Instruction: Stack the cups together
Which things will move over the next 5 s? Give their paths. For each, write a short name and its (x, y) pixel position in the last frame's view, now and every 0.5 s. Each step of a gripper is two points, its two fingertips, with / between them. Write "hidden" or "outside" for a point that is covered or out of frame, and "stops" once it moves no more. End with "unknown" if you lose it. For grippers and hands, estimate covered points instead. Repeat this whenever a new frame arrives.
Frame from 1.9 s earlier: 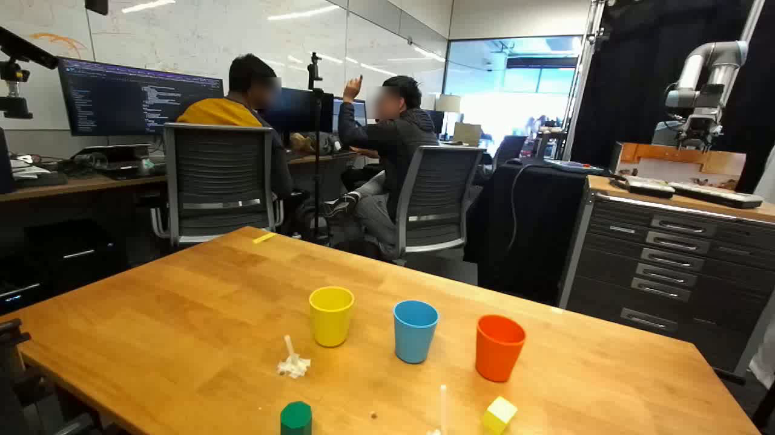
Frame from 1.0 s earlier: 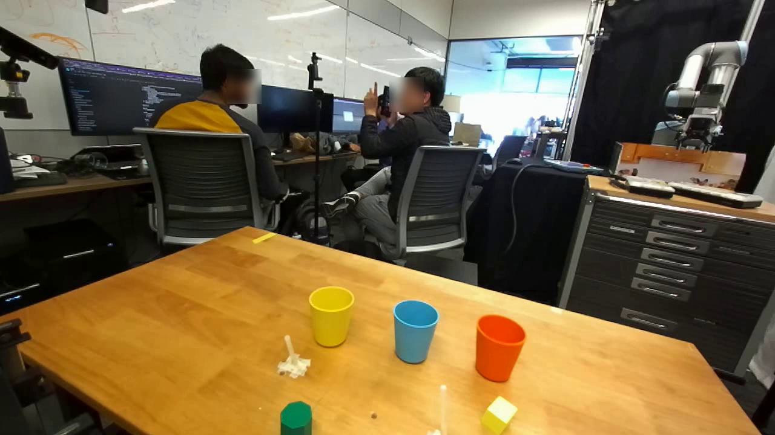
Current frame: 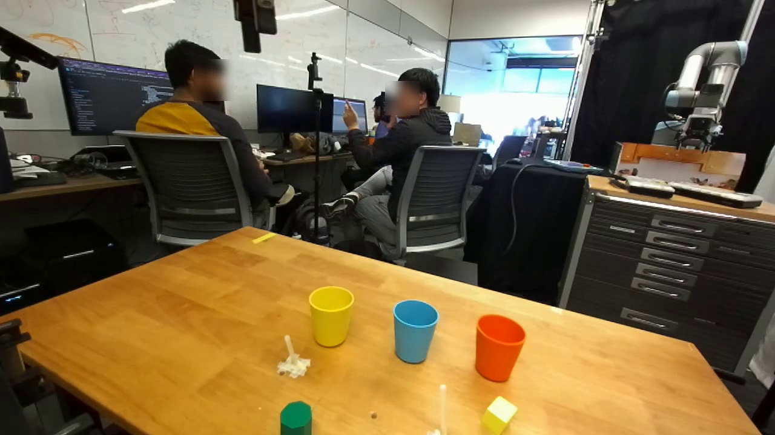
gripper: (270, 31)/(256, 51) (363, 70)/(351, 81) (437, 128)/(425, 124) (497, 189)/(485, 171) (500, 204)/(488, 185) (500, 212)/(488, 191) (520, 252)/(509, 225) (533, 286)/(522, 258) (529, 319)/(519, 288) (513, 346)/(505, 314) (502, 354)/(495, 321)

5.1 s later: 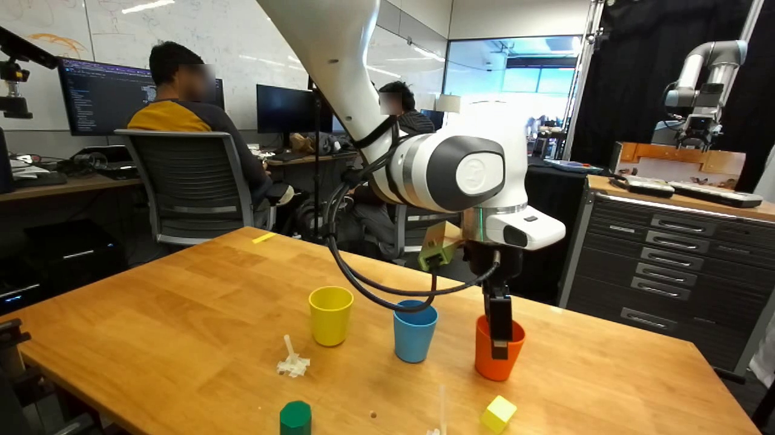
red cup: (499, 347) (498, 346) (498, 344) (488, 332) (473, 292) (453, 251) (434, 243) (418, 253) (415, 273) (419, 294) (420, 293)
gripper: (501, 358)/(494, 324) (494, 370)/(491, 343) (492, 359)/(492, 353) (490, 353)/(490, 350) (473, 306)/(473, 304) (452, 258)/(452, 257) (433, 250)/(433, 248) (411, 263)/(411, 262) (424, 282)/(424, 280) (416, 307)/(416, 305) (420, 311)/(420, 309)

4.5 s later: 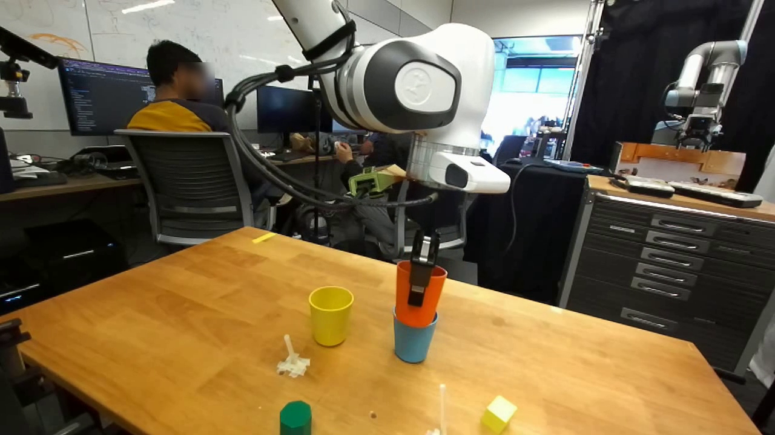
red cup: (419, 294) (420, 293) (422, 293) (422, 293) (419, 297) (419, 298) (418, 313) (416, 319) stops
gripper: (416, 306)/(417, 304) (419, 311)/(420, 309) (421, 308)/(421, 306) (420, 306)/(420, 304) (416, 311)/(416, 309) (417, 312)/(417, 310) (417, 329)/(417, 326) (415, 337)/(416, 318) (423, 318)/(423, 300) (424, 319)/(423, 295) (422, 317)/(421, 292)

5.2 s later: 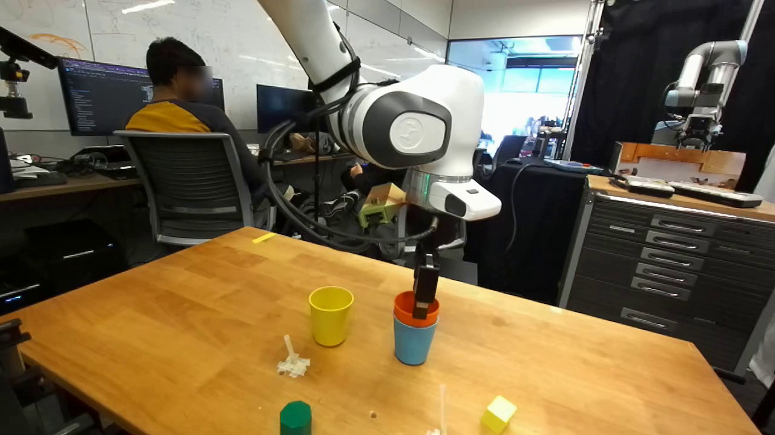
red cup: (415, 320) (415, 320) (415, 320) (416, 319) (415, 312) (410, 294) (404, 276) (389, 263) (353, 259) (326, 259) (319, 266)
blue cup: (414, 334) (414, 334) (414, 334) (415, 331) (414, 324) (409, 306) (404, 289) (389, 275) (353, 271) (326, 271) (320, 278)
gripper: (420, 318)/(419, 293) (412, 334)/(412, 308) (410, 343)/(410, 315) (411, 342)/(411, 329) (416, 331)/(416, 329) (419, 323)/(418, 320) (416, 295)/(416, 292) (393, 266)/(393, 264) (354, 254)/(354, 252) (325, 269)/(324, 267) (322, 273)/(321, 271)

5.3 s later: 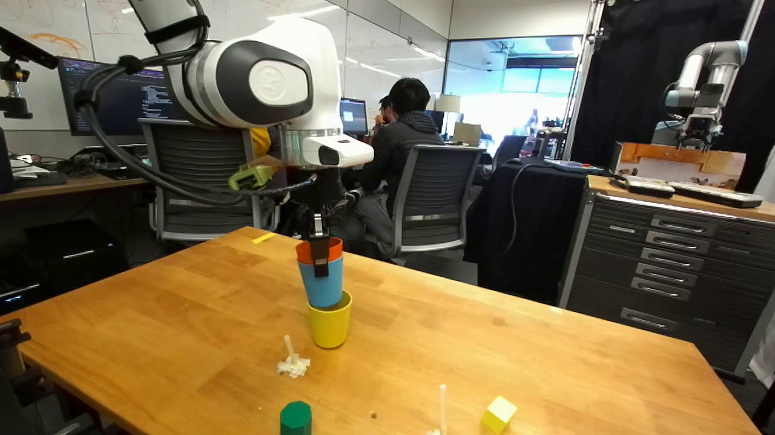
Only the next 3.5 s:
red cup: (321, 267) (327, 285) (331, 298) (336, 311) stops
blue cup: (322, 279) (328, 296) (332, 310) (336, 323) stops
yellow cup: (329, 318) (329, 323) (333, 329) (336, 334) stops
gripper: (323, 275)/(323, 273) (328, 297)/(327, 295) (333, 321)/(333, 318) (336, 325)/(336, 318) (336, 331)/(336, 311) (345, 312)/(342, 286) (352, 277)/(341, 253) (330, 262)/(302, 238)

